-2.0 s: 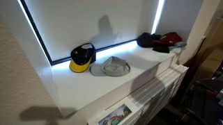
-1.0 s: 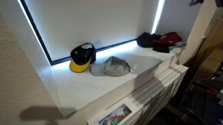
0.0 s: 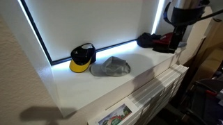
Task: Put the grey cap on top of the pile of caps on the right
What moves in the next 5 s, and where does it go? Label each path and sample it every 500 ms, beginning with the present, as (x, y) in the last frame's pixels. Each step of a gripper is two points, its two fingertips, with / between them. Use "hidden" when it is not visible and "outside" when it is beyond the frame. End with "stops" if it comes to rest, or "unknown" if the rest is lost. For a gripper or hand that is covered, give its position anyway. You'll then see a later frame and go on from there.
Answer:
gripper: (175, 39)/(170, 51) (173, 30)/(163, 40) (158, 41)/(143, 46) (143, 55)/(128, 53) (141, 58)/(126, 55) (125, 63)/(111, 55) (120, 62)/(109, 53) (105, 53)/(96, 42) (102, 54)/(93, 45) (105, 54)/(97, 45) (105, 61)/(98, 52)

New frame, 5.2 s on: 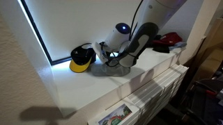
gripper: (105, 61)/(98, 52) (108, 59)/(102, 52) (109, 59)/(102, 52) (109, 53)/(103, 46) (110, 57)/(105, 50) (112, 54)/(108, 48) (112, 46)/(110, 41) (112, 44)/(110, 39) (117, 47)/(116, 44) (118, 49)/(116, 47) (125, 64)/(122, 61)

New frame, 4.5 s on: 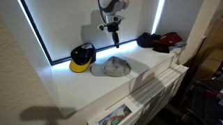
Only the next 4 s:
grey cap: (112, 67) (112, 67) (112, 67) (112, 66) (116, 58) (129, 41) (147, 30) (158, 29) (157, 32)
gripper: (118, 48)/(116, 46) (125, 64)/(122, 61) (125, 65)/(123, 62) (125, 64)/(124, 63) (122, 50)/(122, 50) (135, 31)/(136, 31) (152, 18)/(152, 18) (168, 18)/(169, 17) (166, 19)/(169, 17)

